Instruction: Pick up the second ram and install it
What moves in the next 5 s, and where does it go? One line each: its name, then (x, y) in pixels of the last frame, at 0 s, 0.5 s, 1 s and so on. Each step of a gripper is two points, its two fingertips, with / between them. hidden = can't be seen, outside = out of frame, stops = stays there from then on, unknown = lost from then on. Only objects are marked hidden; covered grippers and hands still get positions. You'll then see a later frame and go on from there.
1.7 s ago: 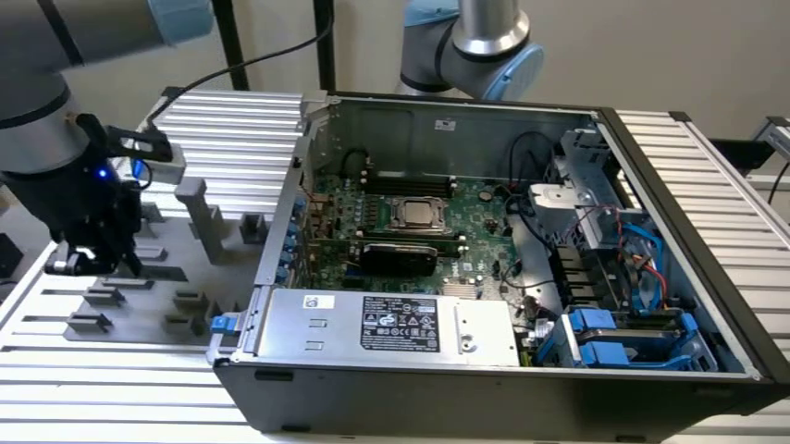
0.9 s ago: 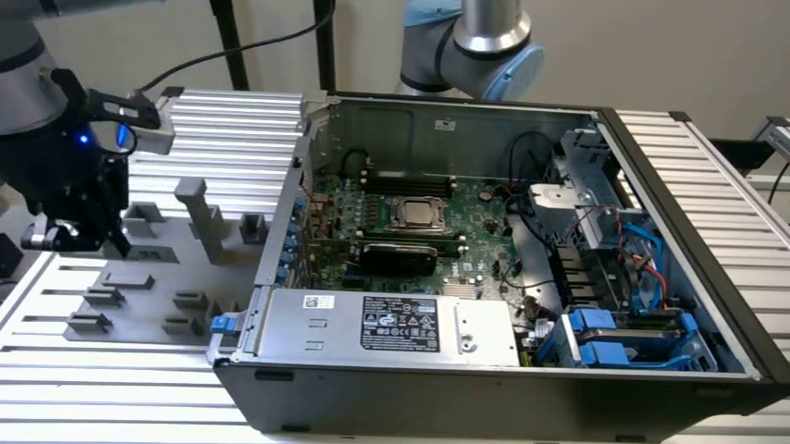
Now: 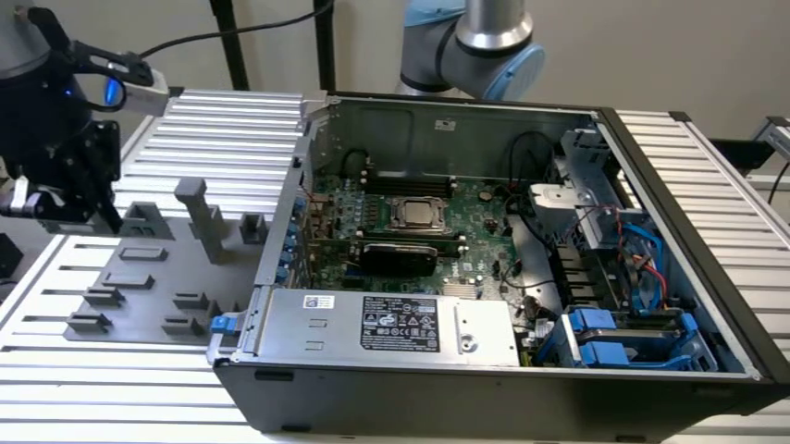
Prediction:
green RAM stick: (102, 227) (105, 213) (114, 200) (128, 191) (147, 184) (170, 180) (195, 177) (220, 175) (244, 174) (269, 173) (291, 171)
gripper: (112, 227)/(110, 229) (111, 212)/(110, 214) (120, 199)/(118, 202) (136, 189)/(134, 192) (156, 182)/(155, 185) (180, 178)/(179, 181) (205, 176)/(204, 179) (230, 174)/(229, 177) (255, 173)/(254, 176) (280, 172)/(279, 175) (300, 171)/(299, 173)

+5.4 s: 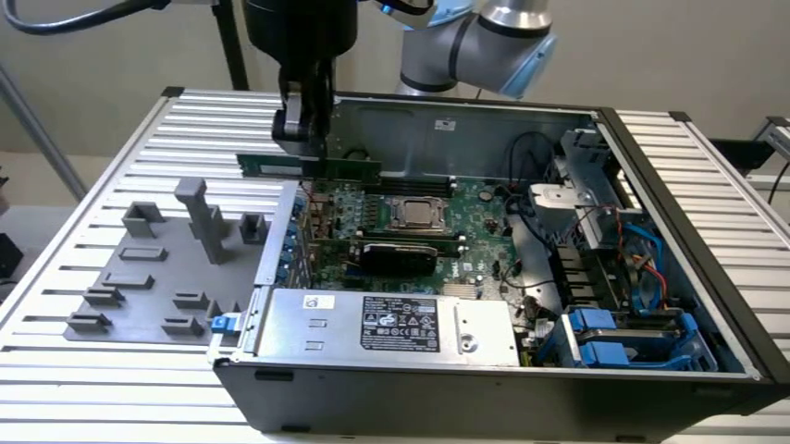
green RAM stick: (309, 169) (322, 165) (340, 161) (355, 157) (369, 153) (378, 152) (387, 150) (395, 149) (400, 149) (403, 154) (409, 159)
gripper: (315, 169)/(314, 171) (331, 165)/(330, 167) (346, 160)/(345, 163) (360, 157)/(360, 159) (374, 154)/(373, 156) (384, 151)/(384, 153) (392, 149)/(392, 151) (399, 148)/(399, 150) (404, 149)/(404, 151) (408, 154)/(408, 156) (413, 160)/(413, 162)

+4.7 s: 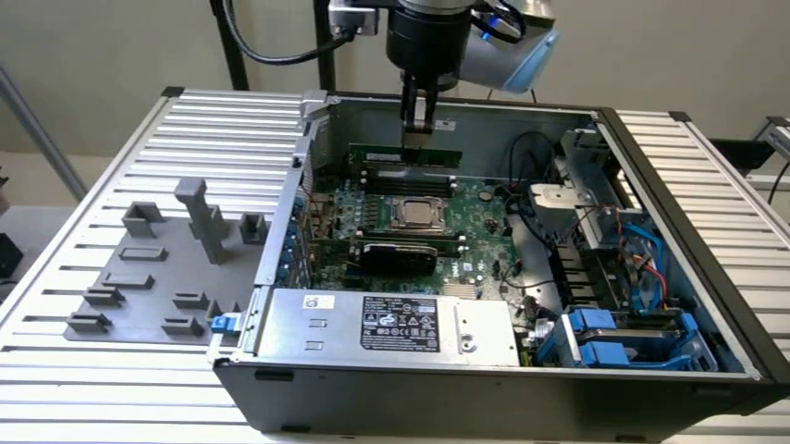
green RAM stick: (405, 155) (413, 162) (418, 166) (419, 168) (420, 170) (421, 172) (421, 176) (420, 180) (419, 185) (418, 190) (417, 195)
gripper: (409, 157)/(409, 159) (417, 163)/(417, 165) (424, 169)/(424, 171) (426, 171)/(426, 174) (426, 171)/(426, 174) (426, 171)/(426, 174) (426, 174)/(426, 176) (424, 179)/(425, 181) (423, 185)/(424, 187) (423, 190)/(423, 192) (422, 195)/(422, 197)

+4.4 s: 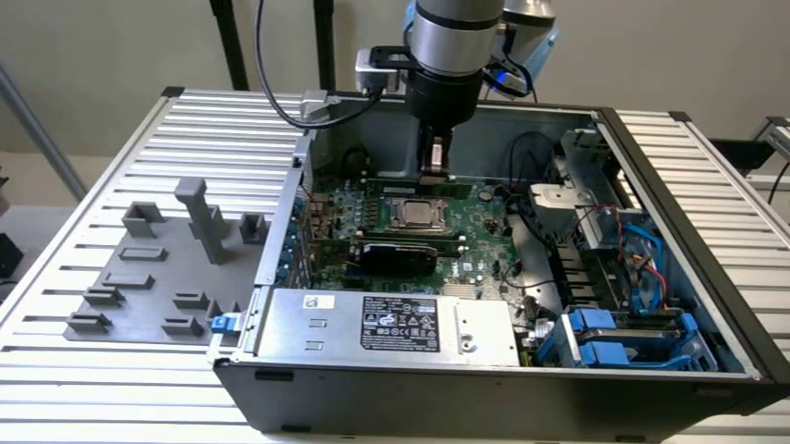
green RAM stick: (418, 189) (418, 194) (417, 199) (416, 204) (415, 209) (414, 214) (413, 219) (413, 224) stops
gripper: (423, 189)/(423, 191) (422, 194)/(422, 196) (421, 199)/(421, 201) (420, 204)/(420, 206) (420, 209)/(420, 211) (419, 213)/(419, 215) (418, 218)/(418, 221) (417, 224)/(417, 226) stops

